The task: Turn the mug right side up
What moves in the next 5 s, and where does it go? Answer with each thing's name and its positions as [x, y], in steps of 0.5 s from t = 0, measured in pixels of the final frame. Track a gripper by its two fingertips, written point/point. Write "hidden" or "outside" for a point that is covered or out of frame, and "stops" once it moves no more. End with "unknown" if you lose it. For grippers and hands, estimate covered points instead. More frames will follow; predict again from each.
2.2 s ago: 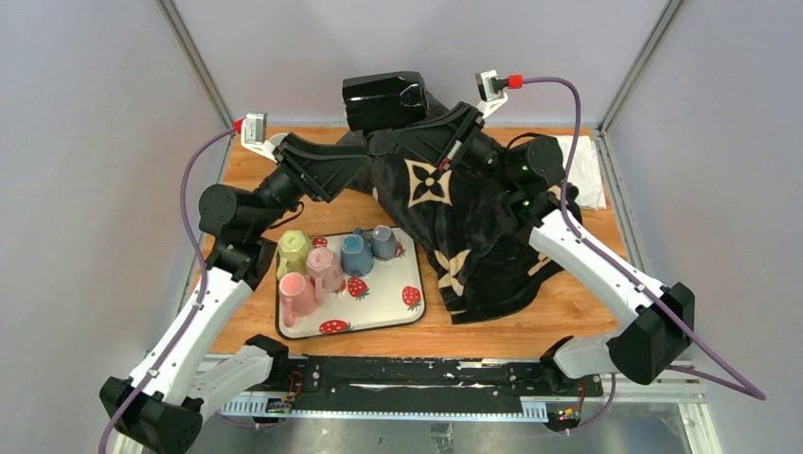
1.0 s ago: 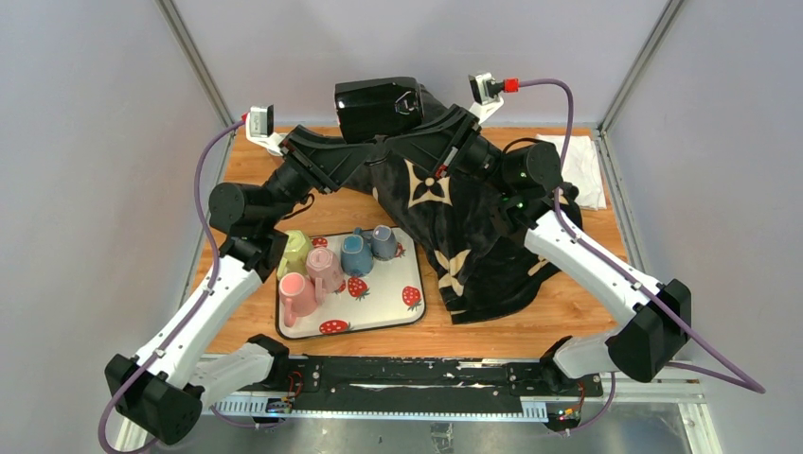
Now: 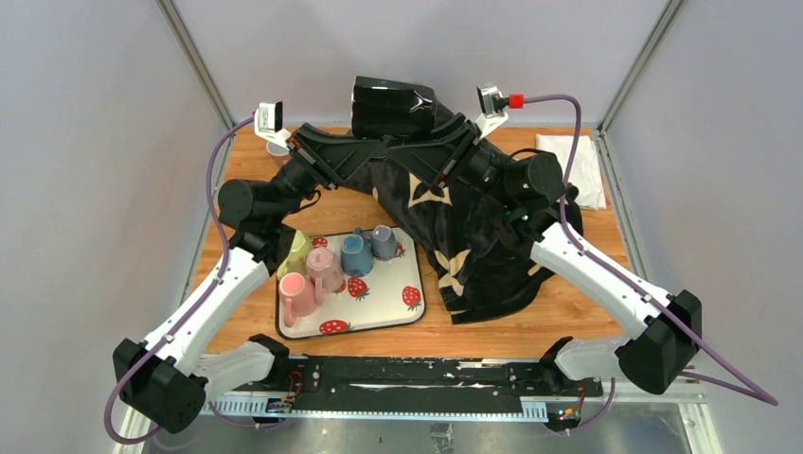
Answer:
black mug: [393, 109] [396, 117] [367, 141] [349, 155] hidden hidden hidden [252, 164] stops
robot's left gripper: [381, 138]/[380, 140] [382, 144]/[382, 145] [371, 161]/[374, 162] [321, 191]/[327, 191] [279, 200]/[285, 199] [249, 201]/[255, 199] [250, 182]/[255, 180] [248, 172]/[253, 170] [249, 171]/[254, 169] stops
robot's right gripper: [388, 148]/[388, 142] [394, 164]/[398, 153] [409, 203]/[419, 195] [418, 218]/[432, 211] [420, 222]/[435, 215] [432, 230]/[448, 223] [446, 236]/[464, 228] [452, 238]/[471, 230] [454, 242]/[474, 234] stops

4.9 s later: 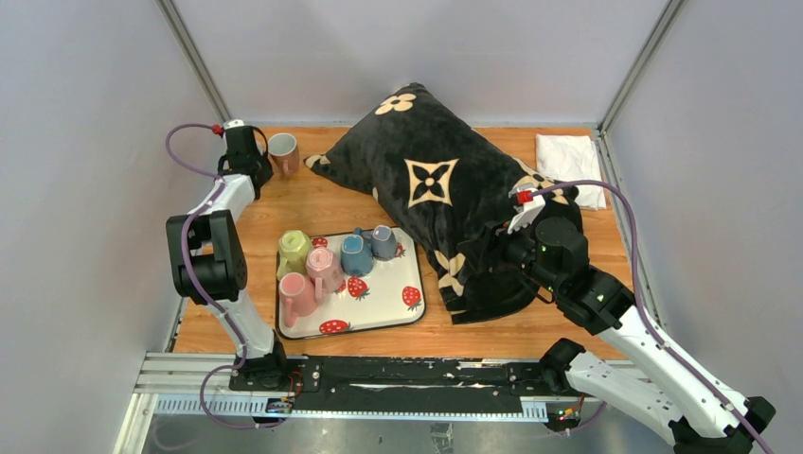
salmon pink mug: [296, 296] [296, 296] [296, 296] [296, 296] [296, 296] [296, 296] [296, 296] [296, 296] [296, 296] [301, 297] [313, 297]
robot's left gripper: [254, 174]/[259, 172] [256, 177]/[261, 175] [256, 177]/[261, 175] [251, 175]/[261, 170] [234, 159]/[245, 152] [263, 165]/[274, 159] [307, 214]/[319, 211] [288, 243]/[301, 239] [269, 271]/[305, 254] [279, 288]/[314, 270] [292, 287]/[327, 273]
robot's right gripper: [460, 244]/[479, 236] [461, 242]/[481, 235] [459, 243]/[479, 236] [459, 242]/[479, 235] [459, 242]/[479, 235] [445, 244]/[465, 238] [419, 242]/[436, 236] [404, 248]/[420, 242] stops

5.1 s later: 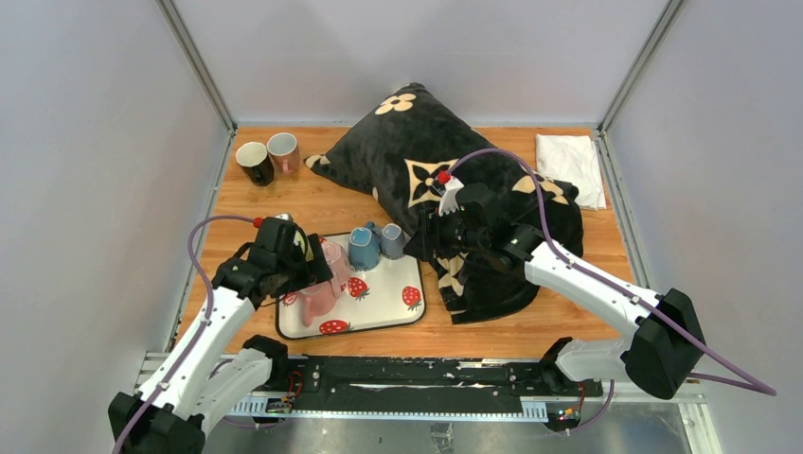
salmon pink mug: [316, 297] [340, 301] [352, 305] [359, 306] [366, 304] [386, 293] [395, 284] stops
robot's left gripper: [297, 286]/[332, 274] [322, 287]/[357, 282] [338, 289]/[372, 288] [340, 302]/[375, 307] [349, 306]/[376, 311] [373, 300]/[386, 302] [384, 285]/[404, 288] [356, 248]/[380, 248] [298, 187]/[326, 181] [281, 169]/[312, 165] [273, 180]/[305, 177]
robot's right gripper: [404, 250]/[419, 244] [404, 251]/[419, 245] [407, 252]/[422, 247] [407, 255]/[422, 250] [407, 257]/[421, 251] [410, 254]/[426, 249] [414, 253]/[430, 248] [423, 254]/[444, 250] [387, 263]/[411, 258] [384, 275]/[408, 272] [386, 280]/[409, 276]

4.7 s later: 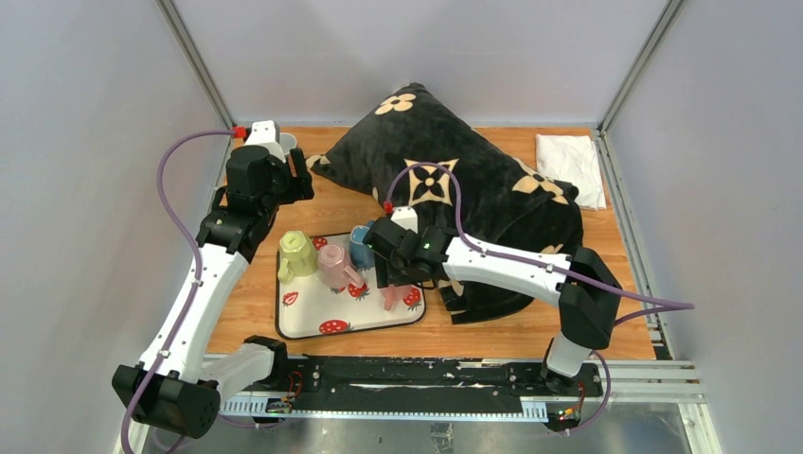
salmon pink mug: [395, 281] [395, 280] [395, 276] [394, 273] [394, 271] [395, 272] [397, 278] [397, 271] [397, 252] [412, 198] [409, 152]
robot's left gripper: [278, 179]/[309, 176] [271, 180]/[302, 177] [268, 179]/[300, 176] [266, 179]/[298, 175] [266, 180]/[298, 176] [265, 180]/[297, 176] [267, 182]/[301, 176] [273, 183]/[310, 176] [288, 175]/[324, 170] [315, 170]/[343, 171] [346, 173]/[364, 180]
robot's right gripper: [383, 280]/[407, 276] [389, 280]/[409, 277] [397, 280]/[407, 278] [399, 280]/[407, 277] [398, 280]/[405, 278] [400, 279]/[405, 278] [407, 286]/[412, 284] [409, 283]/[413, 281] [408, 263]/[411, 262] [421, 209]/[424, 208] [419, 168]/[421, 168]

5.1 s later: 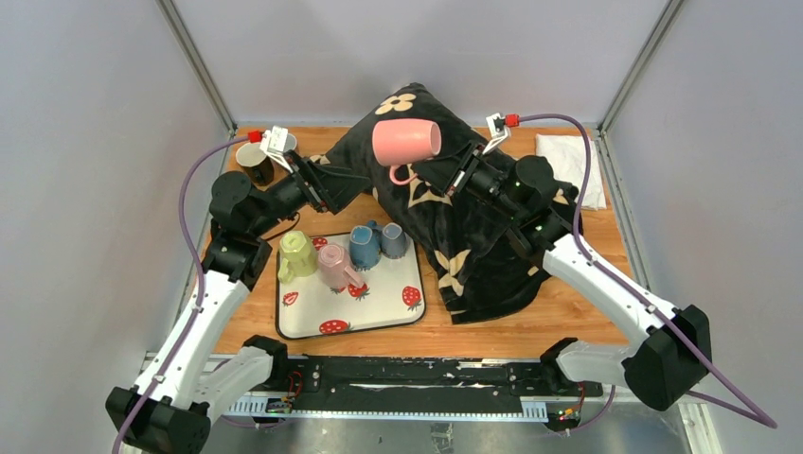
salmon pink mug: [405, 144] [399, 135] [394, 133] [394, 133] [392, 134] [390, 134] [393, 136] [399, 142] [387, 154] [343, 162] [314, 170]
robot's left gripper: [353, 173]/[369, 179] [367, 167]/[377, 173] [374, 162]/[381, 167] [378, 161]/[382, 164] [381, 161]/[384, 164] [384, 162]/[386, 163] [387, 164]/[388, 165] [389, 169]/[390, 170] [378, 179]/[380, 179] [336, 186]/[340, 186] [296, 191]/[300, 190]
robot's right gripper: [414, 163]/[416, 162] [408, 156]/[409, 155] [404, 155]/[404, 154] [404, 156]/[404, 154] [400, 158]/[400, 157] [397, 159]/[397, 158] [399, 162]/[399, 160] [402, 171]/[404, 164] [418, 198]/[425, 191] [420, 207]/[428, 200] [422, 213]/[432, 207]

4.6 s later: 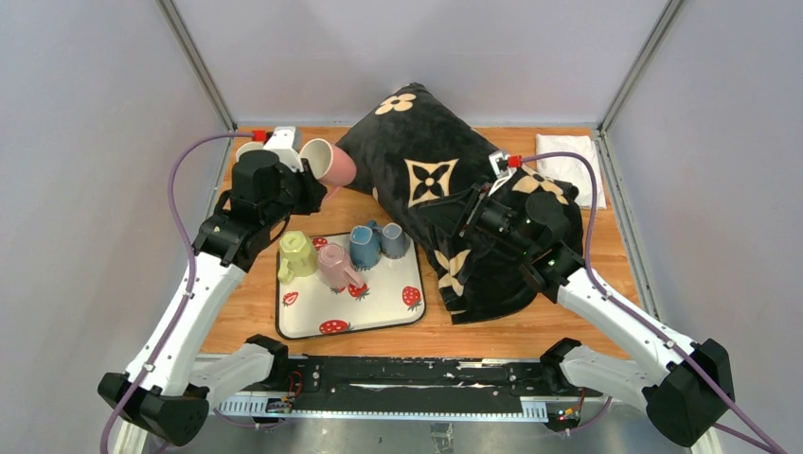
salmon pink mug: [329, 164] [309, 173] stops
robot's left gripper: [320, 187]/[324, 187] [298, 191]/[303, 190] [300, 184]/[304, 183] [304, 186]/[308, 185] [305, 186]/[309, 186] [307, 188]/[311, 187] [308, 187]/[312, 186] [303, 184]/[315, 183] [295, 166]/[309, 163] [287, 182]/[306, 178] [282, 207]/[302, 204]
robot's right gripper: [420, 208]/[428, 201] [425, 216]/[436, 211] [439, 226]/[452, 219] [442, 228]/[456, 221] [444, 230]/[458, 223] [444, 231]/[458, 224] [444, 231]/[458, 224] [444, 231]/[458, 224] [441, 231]/[457, 224] [398, 251]/[413, 239] [356, 287]/[369, 270]

